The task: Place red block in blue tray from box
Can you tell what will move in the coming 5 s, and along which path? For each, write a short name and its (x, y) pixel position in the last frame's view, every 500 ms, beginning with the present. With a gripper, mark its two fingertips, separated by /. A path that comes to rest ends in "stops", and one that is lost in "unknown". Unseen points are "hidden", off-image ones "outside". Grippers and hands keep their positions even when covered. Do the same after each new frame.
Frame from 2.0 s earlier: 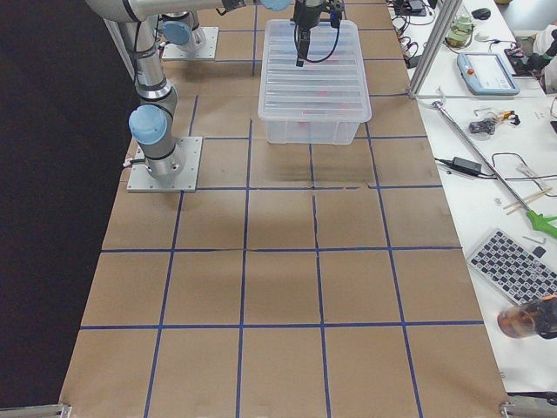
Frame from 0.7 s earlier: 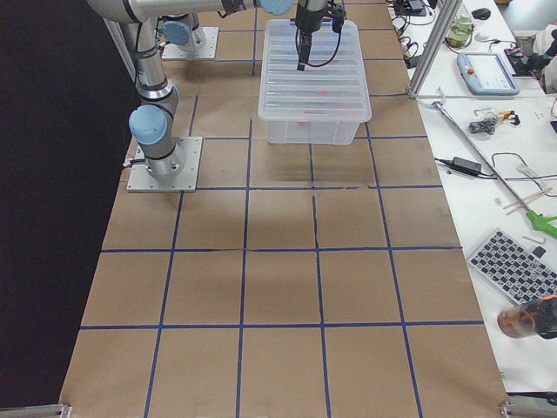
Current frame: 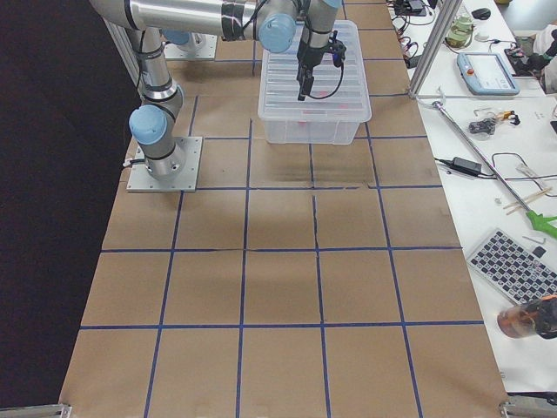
clear plastic box lid: (313, 68) (313, 68) (313, 68) (314, 71) (314, 77) (314, 82) (314, 87) (314, 92) (313, 96) (312, 100) (312, 100)
robot's right gripper: (299, 81)/(300, 99) (304, 105)/(306, 124) (304, 114)/(306, 132) (307, 121)/(310, 139) (309, 129)/(313, 147) (309, 136)/(313, 155) (308, 144)/(312, 164) (307, 151)/(310, 172) (306, 157)/(309, 178) (307, 154)/(309, 175) (308, 132)/(308, 152)

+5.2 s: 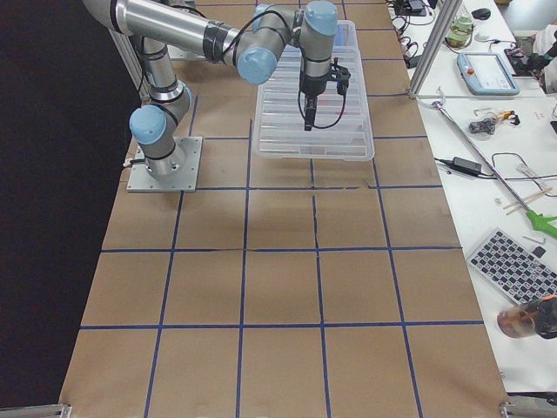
robot's left gripper: outside (319, 9)/(299, 9) (325, 27)/(306, 27) (325, 43)/(306, 44) (320, 56)/(302, 57) (319, 62)/(301, 63) (317, 63)/(302, 64) (314, 62)/(307, 63) (317, 43)/(309, 44) (314, 11)/(306, 13) outside
robot's right gripper: (308, 112)/(308, 131) (306, 75)/(304, 92) (306, 62)/(304, 78) (304, 58)/(302, 75) (299, 57)/(297, 73) stops

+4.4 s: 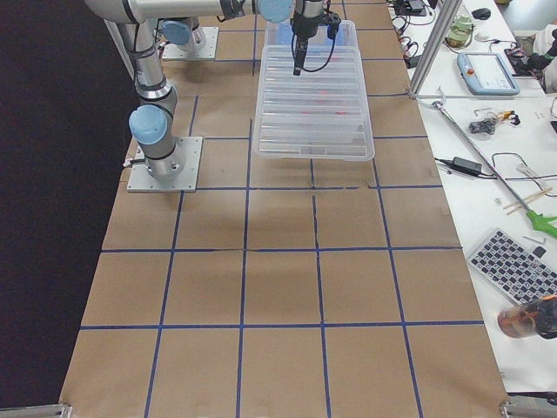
clear plastic box lid: (312, 100) (312, 100) (312, 100) (312, 100) (312, 100) (312, 100) (312, 100) (312, 99) (313, 96) (313, 93) (313, 88)
robot's left gripper: (314, 17)/(307, 18) outside outside (315, 12)/(309, 13) (312, 28)/(306, 29) (311, 34)/(304, 34) (315, 32)/(301, 32) (318, 17)/(301, 18) outside outside outside
robot's right gripper: (298, 58)/(296, 75) (298, 59)/(296, 75) (302, 70)/(301, 88) (303, 101)/(306, 121) (300, 138)/(303, 159) (292, 164)/(294, 185) (288, 166)/(288, 187) (287, 163)/(286, 185) (288, 158)/(286, 180) (290, 152)/(286, 175) (288, 145)/(283, 166)

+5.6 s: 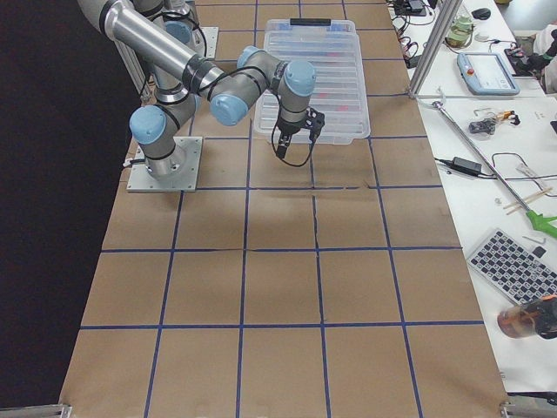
clear plastic box lid: (312, 82) (312, 82) (312, 81) (312, 79) (312, 78) (312, 74) (312, 70) stops
robot's right gripper: (287, 135)/(280, 156) (287, 128)/(280, 149) (288, 124)/(281, 145) (289, 116)/(282, 137) (288, 111)/(281, 133) (288, 106)/(281, 128) (287, 99)/(279, 120) (288, 97)/(280, 118) (296, 100)/(292, 120) (301, 75)/(298, 94) (301, 51)/(299, 68)

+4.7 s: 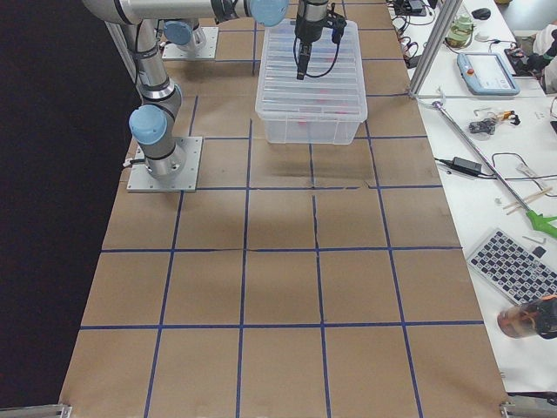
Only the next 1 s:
robot's right gripper: (302, 61)/(300, 79) (300, 50)/(298, 66) (299, 50)/(297, 67)

